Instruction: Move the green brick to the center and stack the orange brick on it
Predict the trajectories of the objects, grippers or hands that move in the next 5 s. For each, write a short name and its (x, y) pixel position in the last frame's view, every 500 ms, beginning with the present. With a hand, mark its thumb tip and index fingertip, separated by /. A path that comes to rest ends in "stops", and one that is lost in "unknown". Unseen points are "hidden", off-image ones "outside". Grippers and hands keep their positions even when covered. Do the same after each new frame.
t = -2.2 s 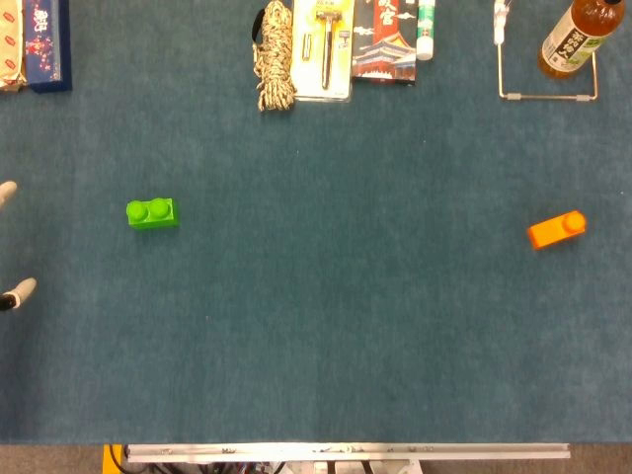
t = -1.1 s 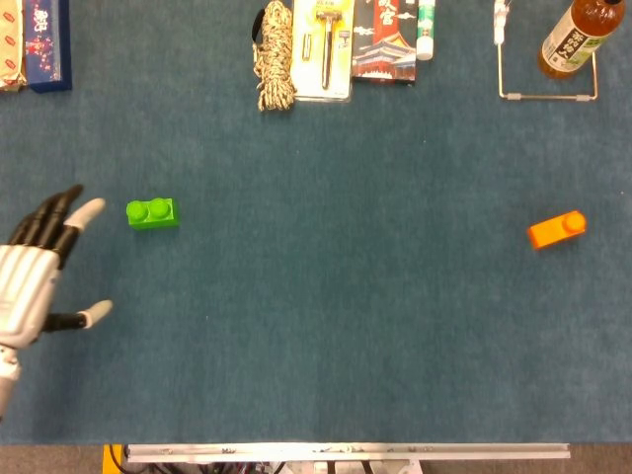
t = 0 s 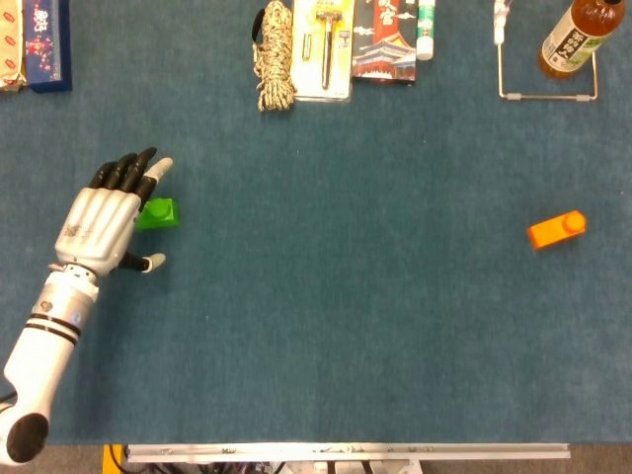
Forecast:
green toy brick: (152, 213) (152, 213) (150, 210) (149, 208) (149, 206) (151, 209) (185, 206) (240, 200) (284, 193) (300, 187) (305, 188)
left hand: (163, 258)/(171, 161) (157, 244)/(164, 150) (146, 227)/(152, 132) (151, 226)/(158, 151) (155, 223)/(159, 181) (155, 222)/(156, 193) (188, 219)/(190, 191) (243, 215)/(247, 186) (288, 208)/(293, 179) (305, 201)/(310, 173) (310, 203)/(315, 175)

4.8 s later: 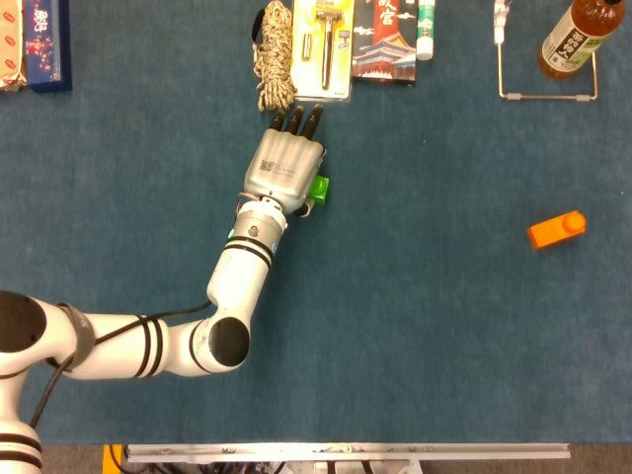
left hand: (311, 200)/(315, 173) (309, 207)/(319, 170) (315, 207)/(337, 134) (252, 221)/(283, 142) (160, 243)/(182, 163) (66, 264)/(72, 187) (21, 263)/(13, 186) (15, 260)/(4, 184) (10, 259)/(0, 183) stops
right hand: outside outside outside outside outside outside outside (628, 233)/(619, 172) (607, 239)/(589, 185) (585, 242)/(564, 195) (576, 243)/(561, 206)

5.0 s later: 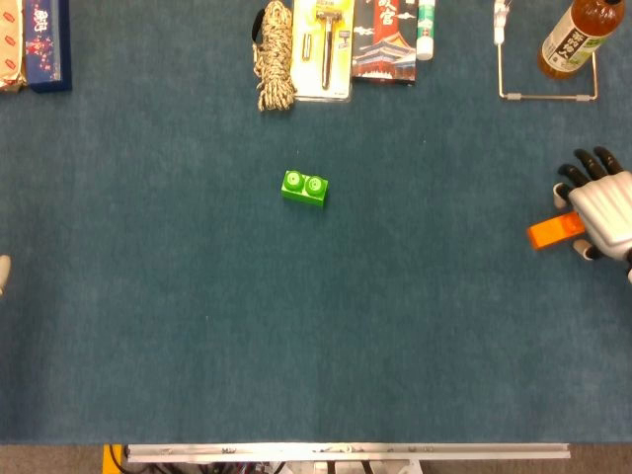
orange toy brick: (557, 229) (557, 232) (551, 226) (515, 207) (454, 202) (412, 204) (391, 206) (374, 212) (355, 214) (345, 210) (342, 201)
right hand: (576, 243)/(561, 206) (572, 242)/(562, 214) (566, 236)/(556, 207) (533, 217)/(519, 188) (472, 208)/(456, 183) (429, 209)/(412, 186) (408, 211)/(391, 188) (391, 217)/(374, 195) (373, 218)/(355, 196) (362, 214)/(345, 192) (359, 206)/(342, 183)

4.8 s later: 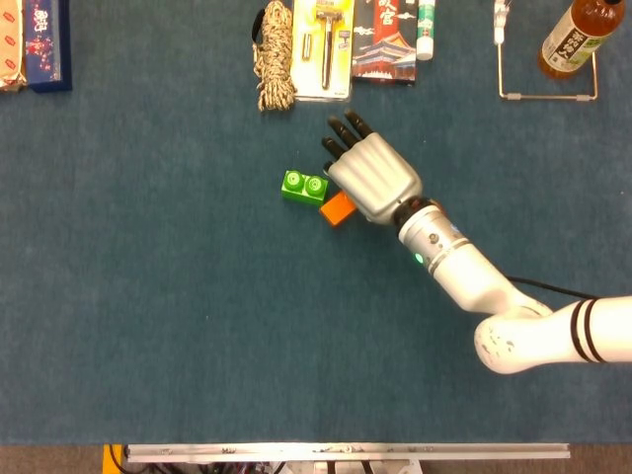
green toy brick: (305, 189) (305, 188) (304, 184) (304, 184) (304, 184) (304, 184) (303, 181) (297, 175) stops
orange toy brick: (343, 204) (342, 195) (348, 182) (352, 170) (350, 181) (347, 189) (345, 184) (339, 173) (335, 171) (328, 169) (310, 155)
right hand: (360, 209)/(343, 187) (360, 201)/(343, 177) (365, 190)/(348, 165) (369, 179)/(353, 152) (367, 189)/(350, 163) (364, 197)/(347, 171) (362, 191)/(345, 166) (356, 182)/(340, 155) (353, 180)/(336, 153) (347, 178)/(329, 150) (329, 163)/(311, 137)

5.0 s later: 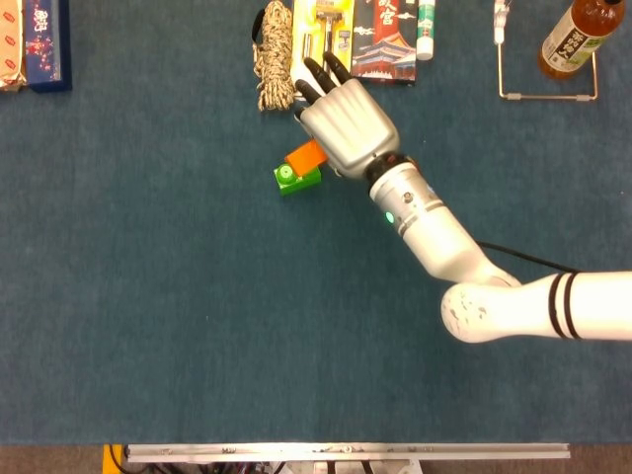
orange toy brick: (310, 154) (302, 154) (301, 157) (300, 157) (296, 163) (295, 166) (296, 166) (295, 168) stops
right hand: (329, 163)/(311, 136) (320, 162)/(304, 136) (320, 163)/(302, 138) (319, 163)/(300, 138) (315, 168)/(295, 144) (314, 170)/(294, 147) (314, 171)/(295, 148) (312, 173)/(294, 150) (313, 175)/(294, 152) (317, 177)/(283, 136) (348, 171)/(300, 108)

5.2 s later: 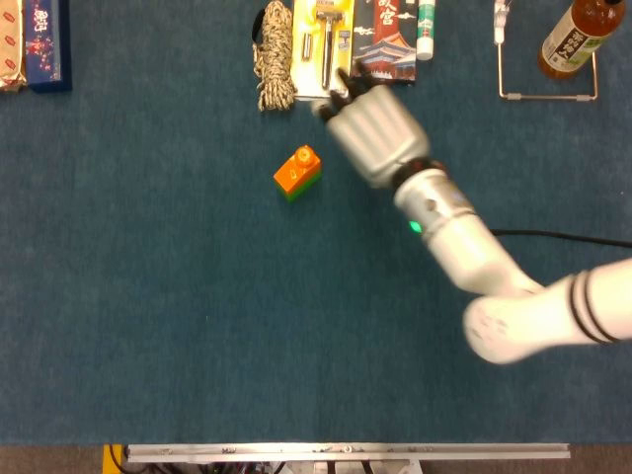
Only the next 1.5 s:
right hand: (363, 168)/(316, 105) (515, 163)/(475, 77) (630, 207)/(628, 120) outside

